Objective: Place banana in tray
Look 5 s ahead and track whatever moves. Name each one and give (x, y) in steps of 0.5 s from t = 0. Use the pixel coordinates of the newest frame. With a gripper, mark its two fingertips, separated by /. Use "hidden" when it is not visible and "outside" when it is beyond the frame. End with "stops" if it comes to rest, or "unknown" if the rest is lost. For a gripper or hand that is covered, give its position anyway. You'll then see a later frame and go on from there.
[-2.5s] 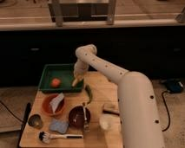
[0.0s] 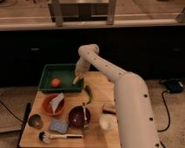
robot's right gripper: (79, 80)/(76, 78) (79, 80)/(76, 77) (79, 79)/(76, 77) (82, 81)/(72, 74) (82, 81)/(68, 73) (81, 81)/(66, 73) stops

